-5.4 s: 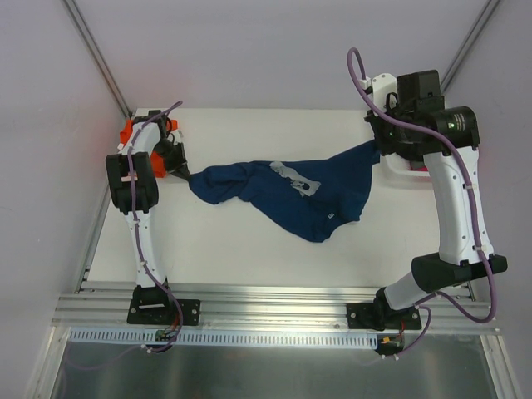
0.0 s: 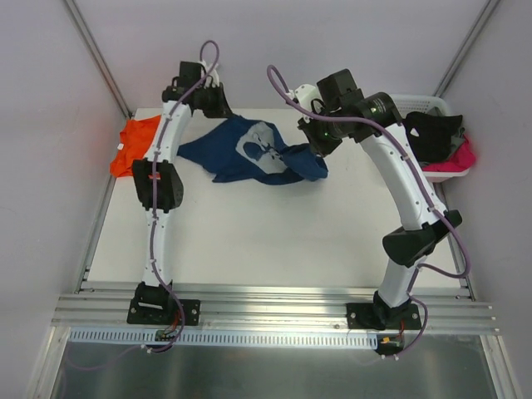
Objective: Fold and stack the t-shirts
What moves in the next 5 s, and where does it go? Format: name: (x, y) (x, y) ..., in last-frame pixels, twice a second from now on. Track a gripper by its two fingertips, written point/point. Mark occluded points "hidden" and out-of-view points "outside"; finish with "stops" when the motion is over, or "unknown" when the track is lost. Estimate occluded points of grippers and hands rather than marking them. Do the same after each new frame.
robot's left gripper: (234, 116)/(235, 116) (204, 130)/(225, 128) (210, 156)/(226, 152) (209, 205)/(220, 200) (209, 218)/(219, 213) (214, 209)/(223, 205) (216, 210)/(223, 206) (218, 211)/(225, 208) (220, 211)/(224, 209) (223, 212)/(223, 212) (210, 155)/(211, 155)
robot's right gripper: (313, 151)/(313, 151) (313, 152)/(313, 152) (315, 153)/(315, 153) (336, 134)/(336, 134) (336, 132)/(336, 132) (336, 132)/(336, 132) (336, 132)/(336, 132) (336, 132)/(336, 132) (336, 130)/(336, 130) (336, 129)/(336, 129) (344, 115)/(344, 115)

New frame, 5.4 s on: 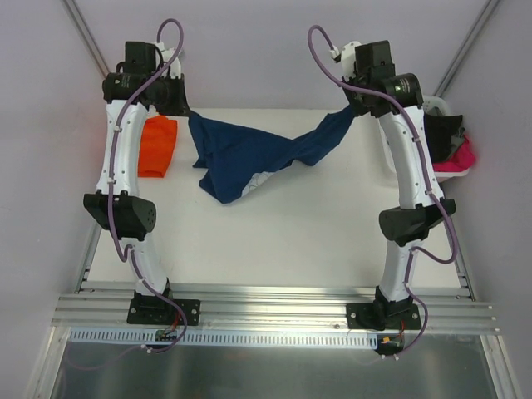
navy blue printed t-shirt: (254, 154) (252, 158) (250, 163) (248, 167) (246, 172) (244, 176) (242, 181) (240, 185) (238, 190) (236, 194) (234, 199)
robot's left gripper: (189, 113)/(189, 113) (159, 92)/(159, 92) (132, 77)/(133, 78) (138, 108)/(139, 108) (171, 125)/(171, 125) (186, 124)/(187, 124) (187, 125)/(188, 125) (187, 131)/(188, 131) (187, 133)/(188, 133) stops
robot's right gripper: (361, 105)/(361, 105) (406, 93)/(406, 93) (405, 98)/(405, 98) (395, 133)/(395, 133) (346, 146)/(346, 146) (289, 197)/(289, 197) (260, 200)/(260, 200) (263, 189)/(263, 189) (243, 206)/(259, 199) (279, 177)/(287, 175) (278, 184)/(285, 182)

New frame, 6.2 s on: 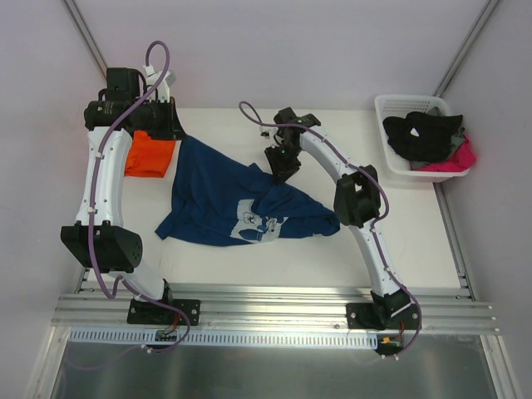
navy blue printed t-shirt: (233, 202) (233, 202) (233, 200) (240, 180) (245, 162) (241, 170) (237, 179) (242, 187) (248, 192) stops
robot's left gripper: (186, 136)/(186, 136) (186, 136)/(186, 136) (185, 136)/(185, 136) (177, 131)/(177, 132) (155, 104)/(156, 105) (151, 113)/(152, 114) (155, 119)/(156, 120) (177, 149)/(178, 149) (188, 156)/(189, 156) (188, 149)/(189, 149) (187, 146)/(188, 146)
robot's right gripper: (276, 184)/(282, 182) (276, 184)/(276, 184) (289, 167)/(289, 167) (321, 113)/(321, 113) (357, 107)/(357, 107) (352, 116)/(352, 116) (322, 136)/(322, 136) (286, 162)/(286, 162) (278, 152)/(289, 148) (245, 173)/(250, 169) (252, 189)/(257, 186)

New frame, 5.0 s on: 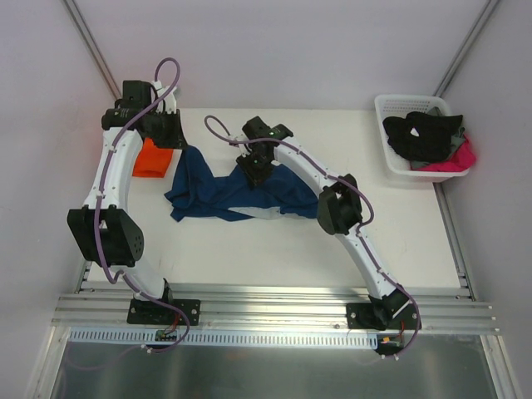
navy blue printed t-shirt: (246, 190) (246, 188) (247, 186) (248, 184) (249, 182) (249, 183) (249, 184) (252, 177) (256, 170) (272, 171) (285, 173)
robot's left gripper: (187, 146)/(188, 146) (188, 149)/(188, 149) (188, 149)/(189, 149) (189, 149)/(190, 149) (190, 149)/(190, 149) (190, 150)/(190, 150) (190, 149)/(190, 149) (190, 147)/(190, 147) (181, 122)/(181, 122) (166, 93)/(166, 93) (158, 145)/(159, 146)
robot's right gripper: (252, 189)/(257, 186) (255, 190)/(260, 187) (263, 183)/(268, 180) (267, 175)/(272, 171) (269, 171)/(273, 168) (267, 175)/(269, 173) (269, 174)/(269, 174) (276, 140)/(276, 140) (309, 112)/(309, 112) (370, 98)/(370, 98) (421, 148)/(421, 148)

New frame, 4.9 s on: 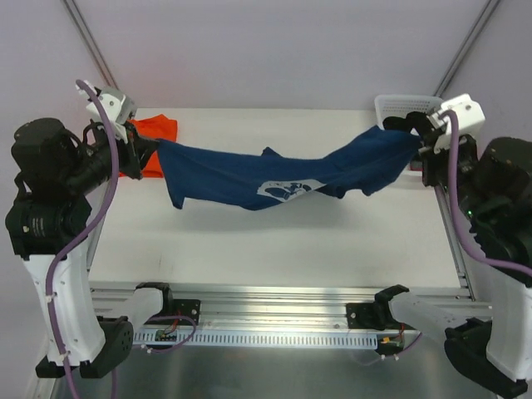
navy blue printed t-shirt: (286, 173) (282, 176) (278, 178) (280, 173) (287, 188) (282, 193) (265, 187) (264, 190) (273, 198) (275, 204) (271, 207)
robot's left gripper: (158, 138)/(159, 139) (145, 151)/(146, 152) (153, 89)/(153, 90) (140, 85)/(141, 85) (113, 96)/(114, 97) (137, 91)/(137, 92) (165, 122)/(165, 122) (166, 118)/(166, 118) (172, 130)/(173, 131) (173, 149)/(174, 150) (173, 152)/(174, 152)
robot's right gripper: (418, 141)/(418, 141) (444, 155)/(444, 155) (417, 104)/(417, 104) (438, 114)/(438, 114) (514, 131)/(514, 131) (457, 100)/(457, 100) (377, 128)/(377, 128) (374, 120)/(374, 120) (383, 120)/(383, 120) (365, 148)/(365, 148) (298, 177)/(298, 177)

